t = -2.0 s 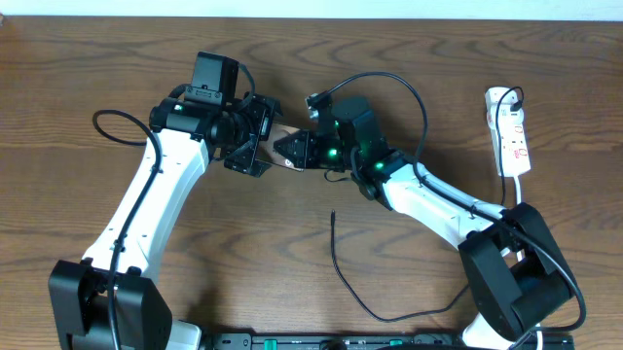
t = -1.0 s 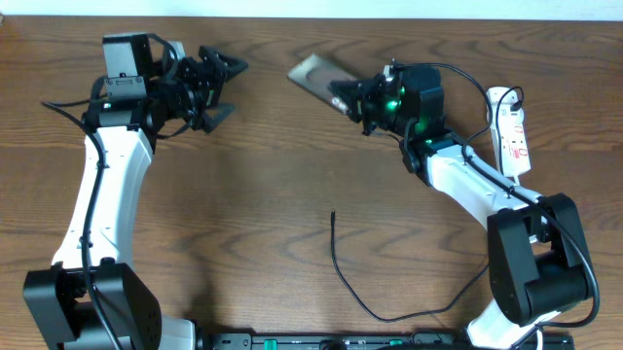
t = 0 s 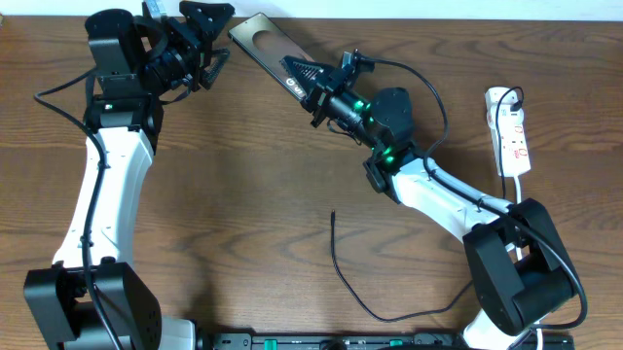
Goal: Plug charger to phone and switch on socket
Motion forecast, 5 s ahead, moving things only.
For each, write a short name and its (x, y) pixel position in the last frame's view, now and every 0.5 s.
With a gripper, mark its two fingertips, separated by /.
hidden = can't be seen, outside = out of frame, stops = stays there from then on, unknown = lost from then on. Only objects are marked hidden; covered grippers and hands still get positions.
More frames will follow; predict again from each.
Galaxy smartphone: (271, 57) (267, 61) (263, 65) (260, 68) (259, 67) (260, 67) (262, 66) (263, 65) (264, 66) (244, 66) (195, 69)
robot's left gripper: (226, 46)/(232, 8) (244, 46)/(253, 9) (245, 41)/(251, 15) (245, 39)/(251, 16) (247, 33)/(250, 22) (248, 32)/(251, 23) (250, 32)/(253, 25) (251, 29)/(252, 28) (252, 30)/(252, 29) (243, 30)/(243, 29) (163, 35)/(163, 33)
robot's right gripper: (284, 64)/(283, 65) (270, 72)/(270, 73) (269, 73)/(269, 73) (265, 75)/(265, 76) (265, 74)/(265, 75) (265, 73)/(265, 74) (265, 72)/(265, 73) (266, 72)/(265, 72) (269, 58)/(261, 84) (270, 53)/(259, 89) (291, 48)/(286, 76)

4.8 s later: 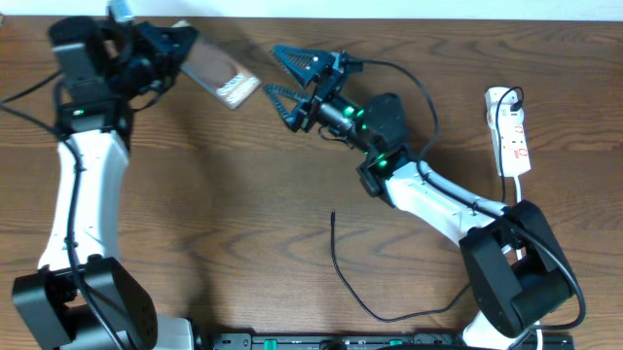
Galaxy smartphone: (212, 65) (169, 76) (173, 83) stops
robot's left gripper: (192, 32)/(192, 30) (153, 42)/(153, 40) (163, 43)/(163, 41) stops
robot's right gripper: (277, 52)/(268, 87) (291, 71)/(302, 94) (302, 102)/(341, 118) (309, 162)/(353, 170) (302, 201)/(347, 204) (302, 211)/(348, 212) (308, 220)/(354, 222) (305, 231)/(350, 231) (306, 232)/(350, 233) (306, 230)/(350, 231) (311, 227)/(349, 229)

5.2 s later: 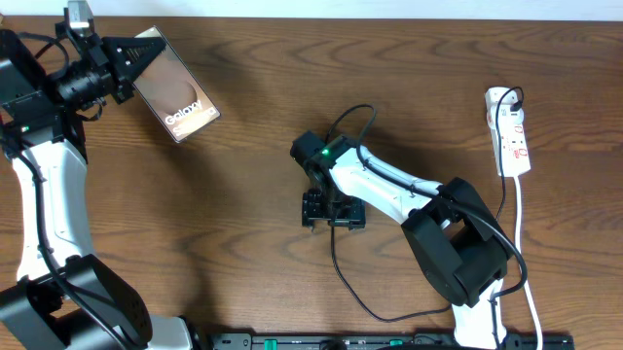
Galaxy smartphone: (174, 85) (174, 85) (174, 85) (174, 85) (174, 85) (174, 85) (174, 85) (172, 90) (175, 94) (186, 94) (189, 89)
black charger cable: (414, 314) (414, 314) (414, 314) (414, 314) (414, 314) (410, 305) (405, 294) (388, 278) (374, 263) (364, 240) (362, 238)
robot's left gripper: (164, 43)/(164, 43) (164, 43)/(164, 43) (164, 43)/(164, 43) (164, 43)/(164, 43) (164, 43)/(164, 43) (164, 43)/(164, 43) (164, 43)/(164, 43) (168, 49)/(168, 49) (170, 52)/(170, 51) (191, 52)/(191, 52) (189, 47)/(189, 47)
robot's right gripper: (314, 227)/(348, 229) (320, 227)/(342, 228) (324, 227)/(337, 228) (327, 227)/(334, 227) (330, 227)/(330, 227) (328, 227)/(328, 227) (283, 207)/(283, 207) (261, 197)/(261, 197) (242, 183)/(242, 183) (232, 170)/(232, 170) (231, 167)/(231, 167)

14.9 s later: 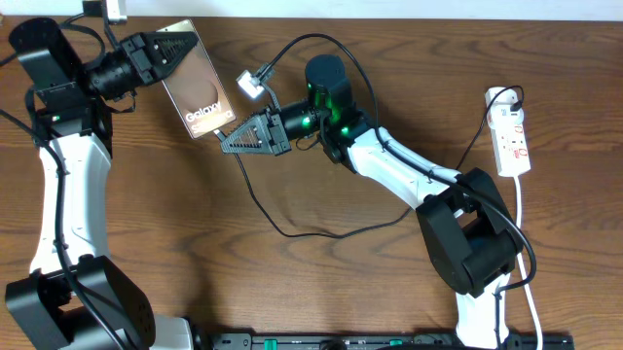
Galaxy smartphone: (195, 80) (201, 71) (206, 70) (206, 69) (196, 67) (164, 64) (168, 69) stops
black charger cable: (358, 230) (359, 229) (358, 229) (358, 229) (359, 229) (371, 234) (408, 267) (436, 299) (436, 301) (436, 303) (432, 298)
robot's left gripper: (196, 37)/(196, 37) (204, 30)/(205, 30) (208, 29)/(209, 29) (207, 28)/(208, 28) (193, 23)/(194, 23) (157, 20)/(157, 20) (163, 27)/(164, 26) stops
robot's right gripper: (224, 146)/(224, 146) (226, 142)/(226, 142) (225, 143)/(225, 143) (225, 143)/(225, 143) (225, 137)/(225, 137) (243, 138)/(243, 138) (323, 154)/(323, 154) (370, 187)/(370, 187) (368, 197)/(368, 197) (366, 204)/(366, 204) (328, 181)/(328, 181)

